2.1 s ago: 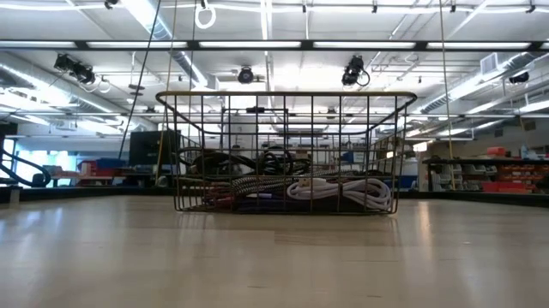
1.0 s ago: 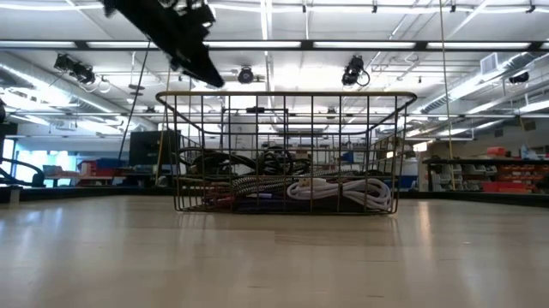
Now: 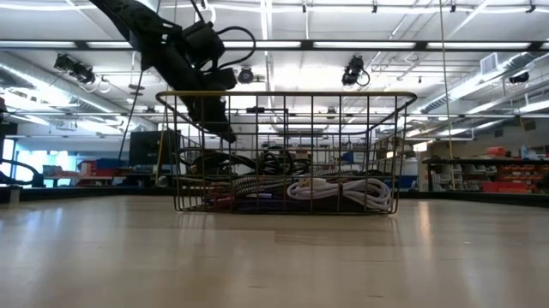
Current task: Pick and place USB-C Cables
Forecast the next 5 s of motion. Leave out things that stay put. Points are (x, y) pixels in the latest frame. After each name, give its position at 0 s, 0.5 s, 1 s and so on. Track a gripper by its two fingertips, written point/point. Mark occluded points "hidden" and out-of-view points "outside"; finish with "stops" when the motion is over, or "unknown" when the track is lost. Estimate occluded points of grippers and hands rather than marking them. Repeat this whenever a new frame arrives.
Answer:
robot's left gripper: (235, 142)/(236, 141) (234, 144)/(235, 143) (240, 135)/(242, 134) (231, 125)/(232, 123) (231, 125)/(232, 123) (231, 124)/(232, 122) (232, 119)/(233, 117) (232, 119)/(233, 117) (236, 83)/(237, 80) outside outside
robot's right gripper: outside outside outside (322, 49)/(317, 56) (312, 109)/(310, 113) (319, 137)/(318, 140) (327, 144)/(325, 148) (329, 142)/(327, 146) (338, 78)/(335, 83) outside outside

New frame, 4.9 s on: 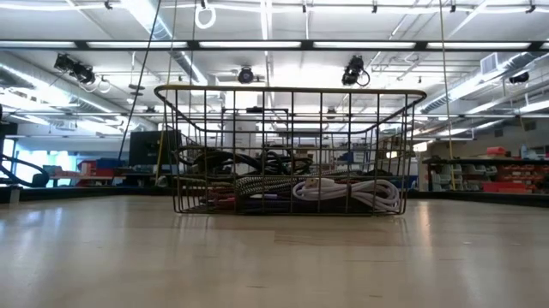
robot's left gripper: outside outside outside outside (128, 8)/(119, 1) (106, 10)/(96, 3) (131, 42)/(123, 36) (140, 58)/(135, 52) (141, 55)/(136, 50) stops
robot's right gripper: outside outside outside outside outside outside outside outside outside (461, 2)/(452, 9) (438, 27)/(431, 34)

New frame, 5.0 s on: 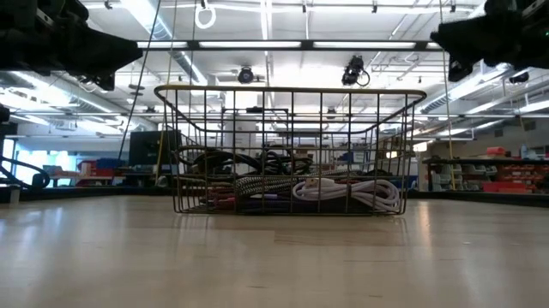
robot's left gripper: (143, 53)/(138, 47) (145, 64)/(141, 59) (145, 63)/(141, 57) (145, 65)/(141, 60) (144, 70)/(140, 66) (144, 81)/(140, 77) (147, 85)/(143, 81) (148, 78)/(145, 71) (148, 78)/(144, 71) (148, 77)/(144, 70) (143, 81)/(143, 81)
robot's right gripper: (438, 27)/(431, 34) (425, 69)/(419, 75) (430, 73)/(424, 77) (432, 70)/(427, 74) (430, 73)/(426, 76) (430, 73)/(426, 76) (433, 63)/(428, 68) (437, 50)/(431, 57) (426, 64)/(423, 72) (426, 75)/(423, 81) (425, 78)/(425, 78)

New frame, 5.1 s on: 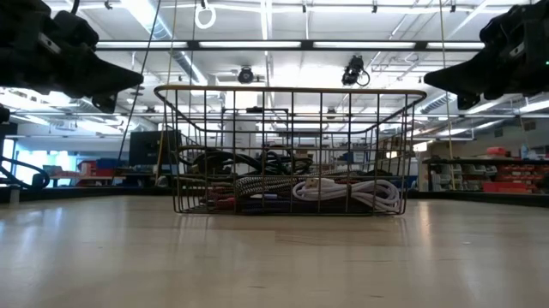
robot's left gripper: (143, 82)/(142, 82) (143, 99)/(143, 98) (145, 93)/(145, 92) (146, 84)/(145, 83) (139, 91)/(138, 90) (139, 91)/(138, 90) (138, 80)/(137, 79) (139, 75)/(138, 74) (145, 63)/(144, 62) stops
robot's right gripper: (425, 79)/(424, 80) (422, 97)/(422, 97) (421, 78)/(421, 78) (428, 65)/(427, 66) (429, 56)/(428, 56) (432, 48)/(431, 48) (434, 14)/(432, 16) (423, 34)/(422, 35) (420, 56)/(419, 57) (421, 71)/(419, 72) (425, 76)/(423, 76)

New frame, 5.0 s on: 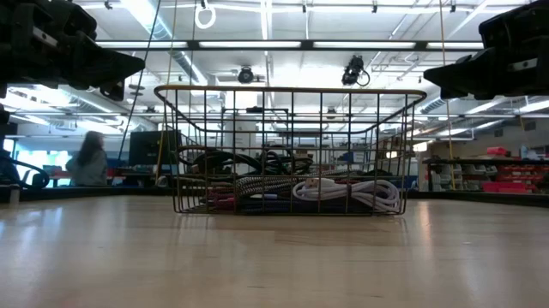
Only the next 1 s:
robot's right gripper: (425, 76)/(423, 76) (425, 74)/(424, 75) (441, 53)/(439, 54)

